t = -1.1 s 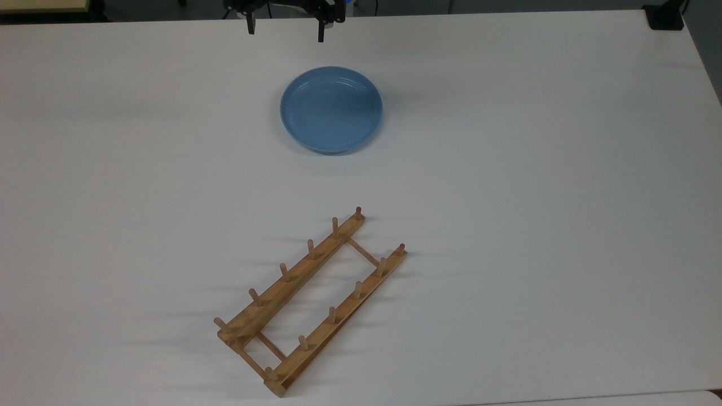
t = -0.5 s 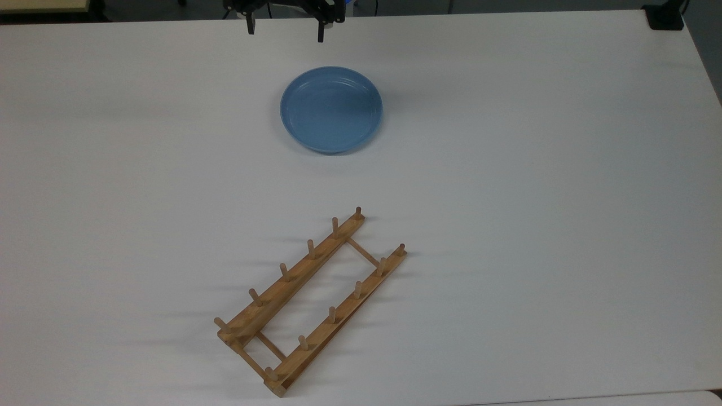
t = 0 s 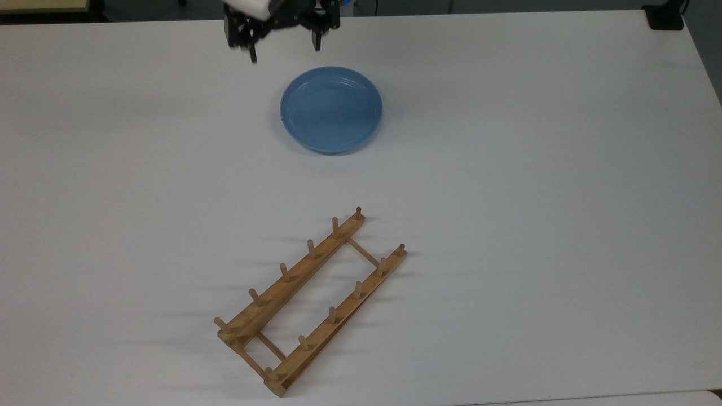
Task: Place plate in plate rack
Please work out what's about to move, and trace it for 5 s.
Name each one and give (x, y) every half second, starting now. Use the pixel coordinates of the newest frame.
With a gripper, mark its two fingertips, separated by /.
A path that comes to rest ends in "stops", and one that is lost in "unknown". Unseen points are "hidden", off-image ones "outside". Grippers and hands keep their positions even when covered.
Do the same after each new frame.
blue plate: (332, 109) (332, 109) (331, 109) (328, 109) (333, 115) (328, 156) (294, 207) (288, 240) (304, 263) stops
gripper: (256, 56)/(314, 46) (263, 117)/(294, 99) (274, 132)/(292, 121) (284, 129)/(286, 128) (281, 122)/(284, 121) (259, 140)/(263, 140) (216, 169)/(220, 170) (222, 191)/(226, 193) (242, 217)/(245, 219) (242, 223)/(245, 224) (255, 223)/(270, 229)

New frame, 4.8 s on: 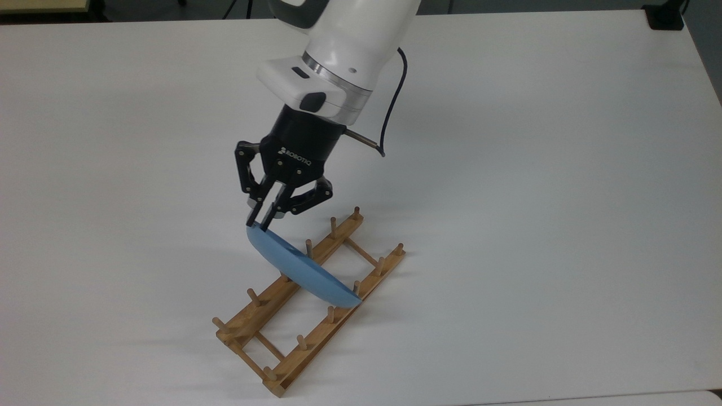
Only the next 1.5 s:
gripper: (250, 224)/(259, 228) (252, 219)/(281, 231) (269, 196)/(324, 220) (309, 120)/(369, 136)

